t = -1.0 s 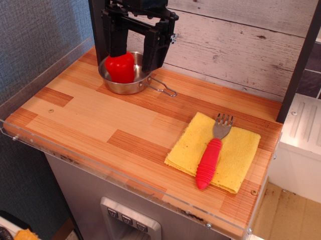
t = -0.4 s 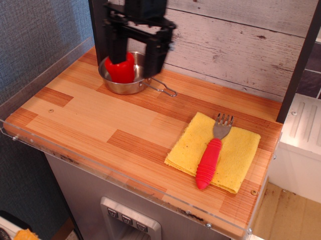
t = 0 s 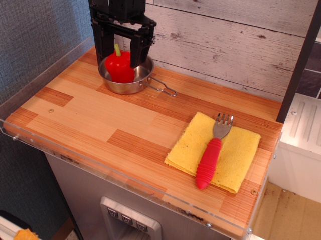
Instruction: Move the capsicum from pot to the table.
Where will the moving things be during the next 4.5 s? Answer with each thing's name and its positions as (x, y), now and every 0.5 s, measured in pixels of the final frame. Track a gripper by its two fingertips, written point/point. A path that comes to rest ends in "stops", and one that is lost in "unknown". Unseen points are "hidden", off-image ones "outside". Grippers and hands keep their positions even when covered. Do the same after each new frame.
red capsicum: (120, 67) (123, 63) (127, 61) (135, 64) (177, 72) (208, 80) (232, 91) stops
black robot gripper: (107, 56)/(135, 67) (112, 56)/(139, 66) (108, 59)/(135, 69) (115, 62)/(140, 71) (149, 56)/(168, 64) (176, 67)/(189, 72) (199, 89)/(205, 91) (188, 84)/(201, 89) (177, 79)/(198, 88) (172, 77)/(203, 90)

